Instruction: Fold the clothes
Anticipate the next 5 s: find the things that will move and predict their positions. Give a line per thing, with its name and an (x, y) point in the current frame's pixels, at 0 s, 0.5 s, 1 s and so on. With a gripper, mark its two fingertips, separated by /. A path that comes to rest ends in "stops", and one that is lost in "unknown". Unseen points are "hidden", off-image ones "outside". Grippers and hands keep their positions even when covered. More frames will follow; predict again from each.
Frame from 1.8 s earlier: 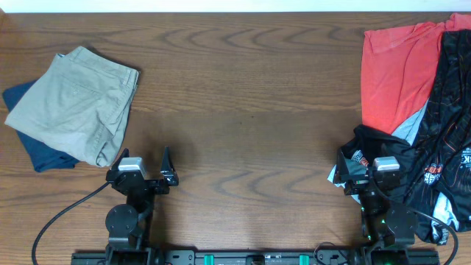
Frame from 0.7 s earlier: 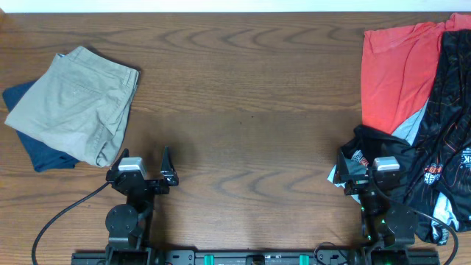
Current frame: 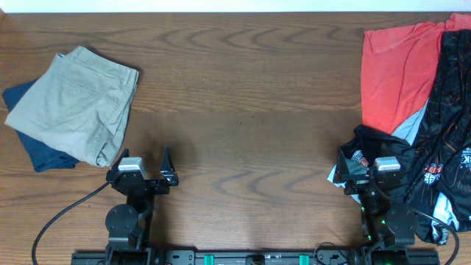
black patterned jersey: (436, 147) (436, 147) (436, 147) (436, 148) (436, 145) (436, 128) (415, 129) (380, 140) (345, 152) (339, 155) (333, 152)
robot's left gripper: (128, 151)/(166, 149) (138, 156)/(175, 156) (135, 155)/(173, 151) (139, 157)/(176, 153) (139, 157)/(176, 153) (140, 157)/(177, 153) (140, 157)/(177, 153) (140, 157)/(177, 153) (160, 167)/(191, 155) (203, 194)/(232, 179) (254, 200)/(280, 190)
robot's right gripper: (340, 149)/(381, 145) (341, 151)/(381, 148) (339, 141)/(377, 141) (355, 149)/(386, 155) (377, 158)/(377, 158) (406, 108)/(406, 108) (315, 93)/(315, 93) (241, 127)/(262, 100) (305, 116)/(344, 112) (345, 123)/(385, 129) (346, 124)/(386, 131)

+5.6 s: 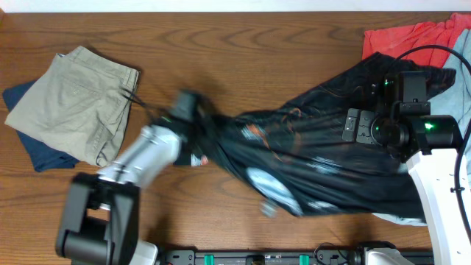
black patterned jersey: (324, 147) (295, 135) (266, 123) (254, 118) (249, 121) (241, 123) (239, 121) stops
light blue shirt: (418, 153) (418, 153) (418, 153) (418, 153) (418, 153) (418, 153) (418, 153) (418, 153) (418, 153) (422, 154) (432, 158)
robot's left gripper: (212, 135)/(212, 135) (152, 119)/(178, 96) (201, 183)/(233, 171) (235, 184)/(246, 180) (206, 183)/(206, 183) (172, 192)/(196, 177) (195, 186)/(208, 180) (192, 201)/(193, 201) (160, 169)/(161, 169) stops
robot's right gripper: (347, 125)/(388, 131) (347, 125)/(388, 131) (348, 126)/(388, 132) (348, 128)/(388, 135) (349, 129)/(390, 136) (350, 130)/(392, 136) (351, 131)/(392, 137) (350, 131)/(392, 137) (361, 140)/(361, 140) (353, 158)/(353, 158) (424, 177)/(424, 177)

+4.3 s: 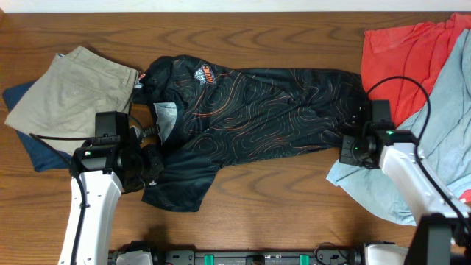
black patterned jersey: (237, 120) (238, 120) (239, 120) (239, 120) (241, 122) (247, 127) (248, 130) (248, 130) (248, 130) (247, 129) (243, 115)
red shirt: (408, 71) (413, 76) (418, 81) stops
light blue shirt: (418, 153) (429, 157) (439, 161) (443, 162) stops
robot's left gripper: (159, 170)/(160, 169) (159, 170)/(160, 169) (159, 170)/(160, 169) (159, 170)/(160, 169) (159, 170)/(160, 169) (160, 171)/(160, 171) (159, 172)/(160, 171) (159, 172)/(160, 171) (159, 172)/(160, 171) (159, 172)/(160, 171) (148, 136)/(149, 135)
robot's right gripper: (352, 155)/(352, 155) (396, 162)/(396, 162) (408, 151)/(410, 153) (364, 138)/(374, 146) (365, 145)/(365, 146) (388, 167)/(393, 171) (381, 171)/(389, 177) (372, 171)/(385, 183) (367, 170)/(378, 180) (366, 172)/(366, 172) (391, 125)/(391, 125)

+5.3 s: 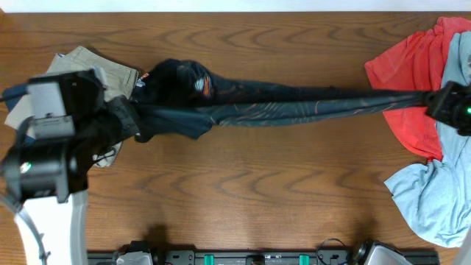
black patterned jersey: (239, 101) (258, 119) (261, 119) (255, 63) (236, 16) (265, 62) (265, 102) (264, 112) (259, 100) (258, 96) (258, 94)
robot's left gripper: (134, 112)/(135, 111) (87, 94)/(88, 93) (107, 51)/(108, 51) outside outside (165, 91)/(166, 90) (172, 170)/(173, 169) (165, 193)/(166, 192) (157, 145)/(158, 144) (157, 120)/(158, 120) (151, 130)/(170, 118)
robot's right gripper: (428, 97)/(428, 97) outside (466, 59)/(466, 59) outside outside (419, 71)/(419, 71) (386, 153)/(386, 153) (391, 176)/(391, 176) (395, 135)/(395, 135) (390, 105)/(390, 105) (372, 100)/(384, 105)

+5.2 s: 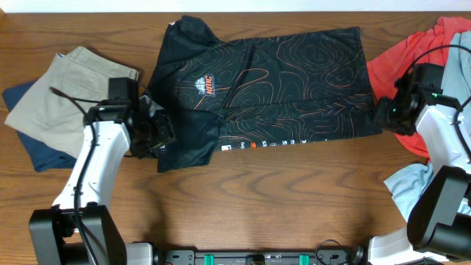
robot's left gripper: (156, 145)/(176, 134) (188, 162)/(210, 161) (203, 165)/(211, 166) (214, 104)/(217, 104) (172, 129)/(204, 124) (149, 157)/(175, 141) (141, 149)/(159, 134) (148, 149)/(150, 147) (144, 156)/(149, 152) (145, 159)/(146, 158) (144, 163)/(144, 162)
robot's right gripper: (373, 116)/(386, 121) (369, 137)/(382, 143) (369, 138)/(382, 144) (369, 139)/(382, 144) (368, 140)/(382, 146) (367, 139)/(383, 146) (367, 141)/(382, 149) (366, 144)/(381, 152) (366, 145)/(381, 153) (367, 133)/(382, 142) (366, 123)/(378, 131)

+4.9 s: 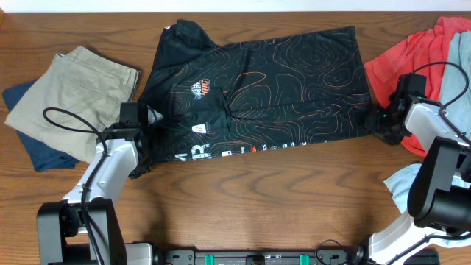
black patterned jersey: (255, 95) (255, 105) (262, 128) (263, 135) stops
robot's left gripper: (144, 162)/(144, 161) (144, 174)/(144, 173) (142, 190)/(143, 190) (138, 187)/(142, 185) (146, 179)/(150, 176) (147, 179)/(152, 176) (148, 156)/(150, 154) (150, 140)/(152, 139) (151, 148)/(153, 147) stops
robot's right gripper: (364, 126)/(378, 135) (375, 147)/(375, 147) (391, 182)/(391, 182) (384, 163)/(401, 175) (376, 161)/(389, 171) (381, 161)/(382, 162) (375, 124)/(384, 132) (372, 134)/(382, 142) (376, 154)/(386, 162) (380, 157)/(382, 158) (380, 155)/(384, 157)

